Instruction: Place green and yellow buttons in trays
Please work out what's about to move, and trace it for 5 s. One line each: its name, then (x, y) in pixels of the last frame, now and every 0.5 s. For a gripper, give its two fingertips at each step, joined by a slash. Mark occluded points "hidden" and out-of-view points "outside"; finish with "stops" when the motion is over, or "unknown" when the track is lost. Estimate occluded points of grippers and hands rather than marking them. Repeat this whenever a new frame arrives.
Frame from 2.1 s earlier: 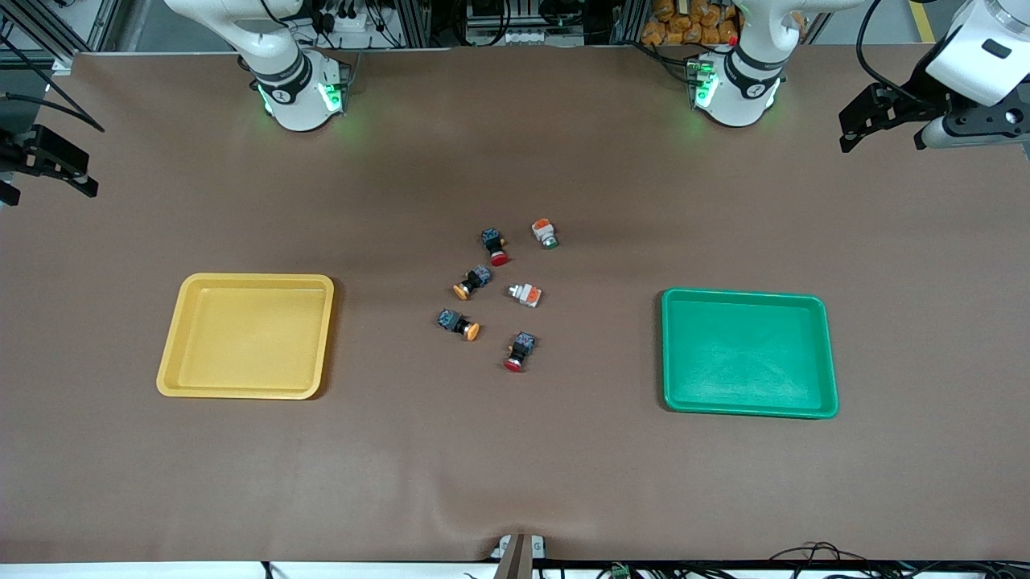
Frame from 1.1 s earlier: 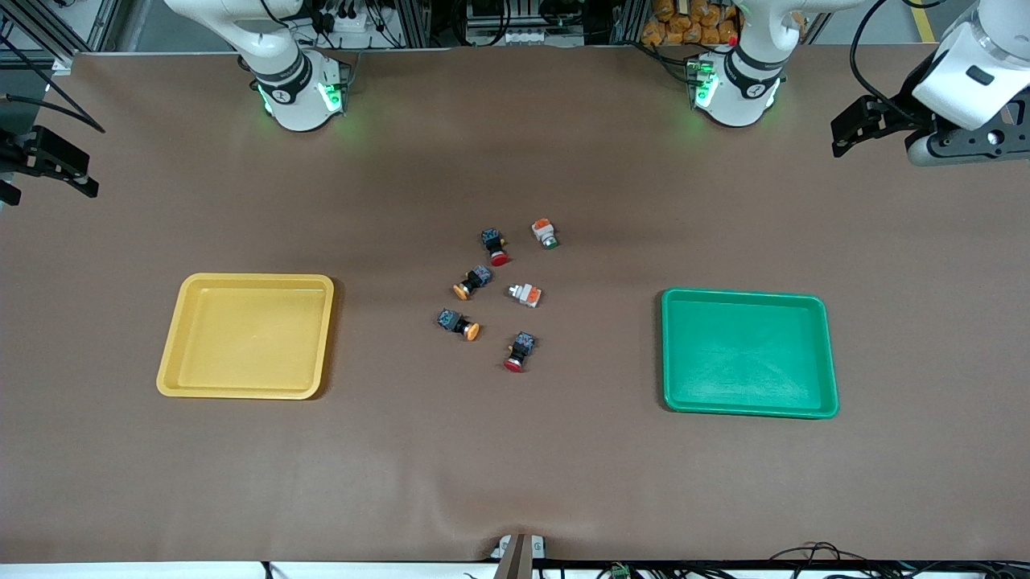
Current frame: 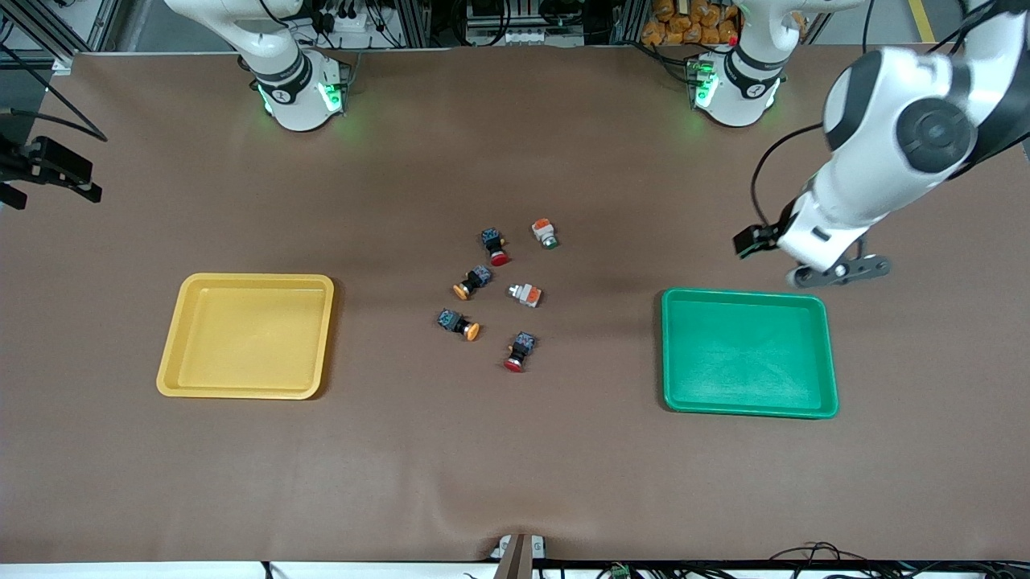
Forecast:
white and orange push button with green cap: (544, 233) (544, 233) (544, 233) (544, 233) hidden (531, 236) (577, 271) (664, 314) (740, 341) (776, 359) (774, 360)
robot's left gripper: (744, 256)/(796, 248) (671, 275)/(718, 263) (581, 252)/(620, 236) (546, 244)/(581, 228) (531, 242)/(566, 227) (533, 234)/(548, 227) (577, 281)/(592, 273) (679, 326)/(697, 317) (739, 344)/(757, 337) (765, 354)/(787, 348) (767, 350)/(815, 340)
robot's right gripper: (29, 204)/(99, 198) (62, 244)/(122, 241) (56, 264)/(113, 264) (92, 264)/(143, 282) (199, 268)/(240, 302) (296, 286)/(321, 330) (366, 289)/(391, 330) (430, 272)/(461, 304) (454, 271)/(484, 296) (457, 272)/(480, 292) (455, 276)/(466, 285)

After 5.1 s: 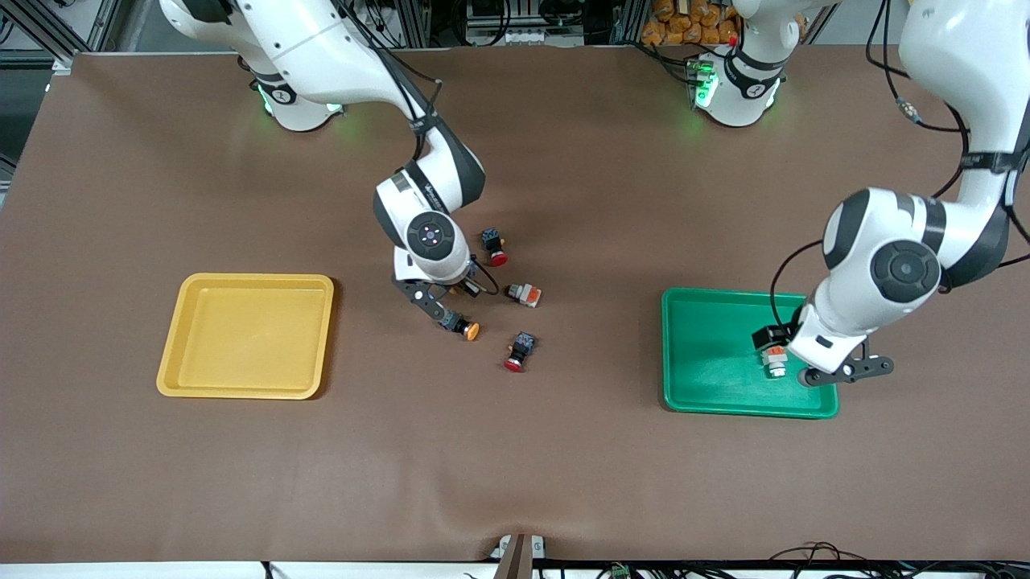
white and orange push button with green cap: (525, 294) (525, 294) (525, 294) hidden hidden hidden (666, 348) (705, 353) (716, 353) stops
black push button with yellow cap: (463, 278) (378, 282) (265, 304) (230, 324) (227, 331) stops
robot's left gripper: (764, 347)/(813, 338) (688, 322)/(736, 312) (550, 300)/(590, 281) (515, 300)/(545, 277) (519, 300)/(533, 289) (586, 342)/(601, 330) (684, 347)/(701, 337) (709, 355)/(727, 344) (708, 371)/(746, 349) (745, 379)/(787, 355) (769, 384)/(817, 362)
robot's right gripper: (451, 274)/(462, 283) (375, 274)/(387, 284) (260, 303)/(273, 310) (222, 330)/(235, 335) (211, 334)/(225, 339) (207, 335)/(233, 345) (278, 323)/(300, 343) (371, 312)/(385, 341) (438, 307)/(444, 337) (449, 301)/(454, 329) (450, 308)/(454, 332)

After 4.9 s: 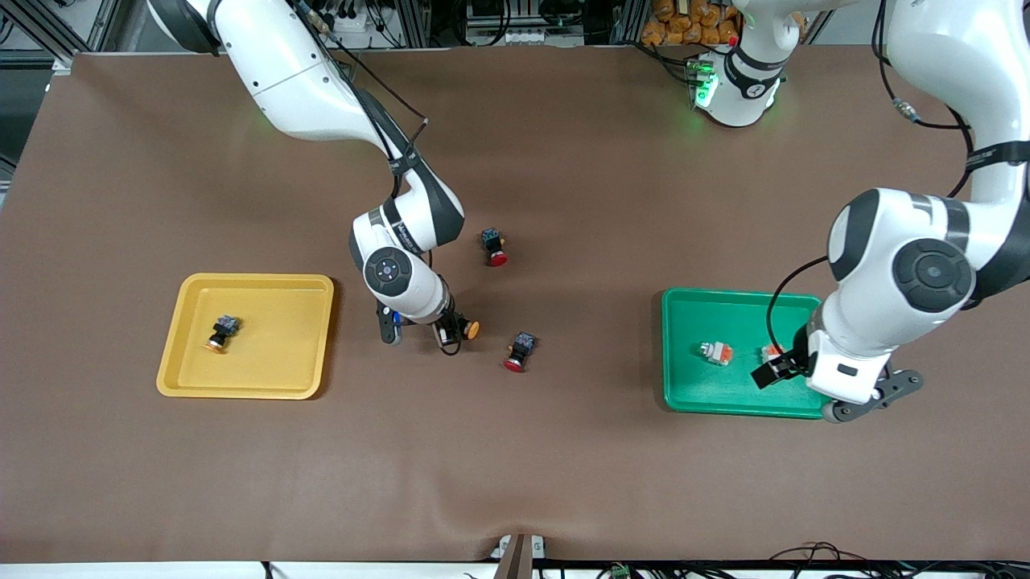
black push button with yellow cap: (459, 325) (456, 323) (399, 332) (315, 336) (278, 337) stops
robot's left gripper: (765, 383)/(812, 361) (796, 388)/(844, 365) (804, 362)/(856, 340) (815, 357)/(870, 338) (830, 355)/(887, 339) (830, 354)/(887, 338) (833, 354)/(890, 338) (828, 353)/(885, 337) (817, 349)/(874, 334) (784, 320)/(842, 309) (803, 284)/(868, 276)
robot's right gripper: (449, 306)/(454, 333) (449, 313)/(453, 332) (391, 320)/(397, 339) (299, 330)/(309, 347) (258, 332)/(270, 348) (258, 327)/(275, 347) (242, 336)/(269, 368) (216, 368)/(249, 399) (211, 378)/(239, 411) (112, 318)/(157, 334) (24, 226)/(92, 222)

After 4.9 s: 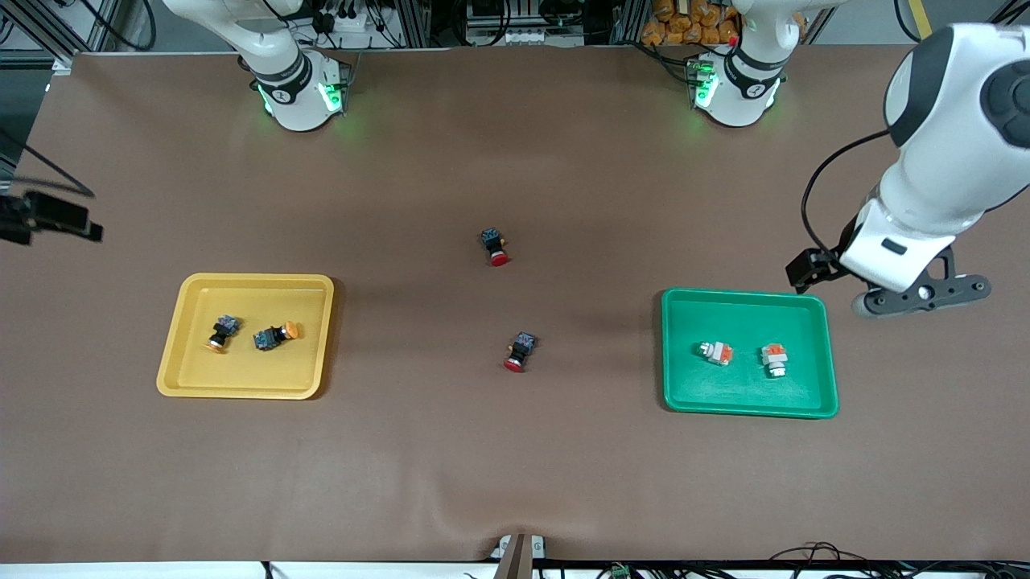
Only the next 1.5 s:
robot's left gripper: (800, 290)/(864, 280) (818, 261)/(886, 253) (842, 213)/(912, 210) (838, 174)/(905, 170)
robot's right gripper: (35, 238)/(101, 235) (22, 199)/(89, 191) (6, 200)/(77, 189) (10, 202)/(82, 188)

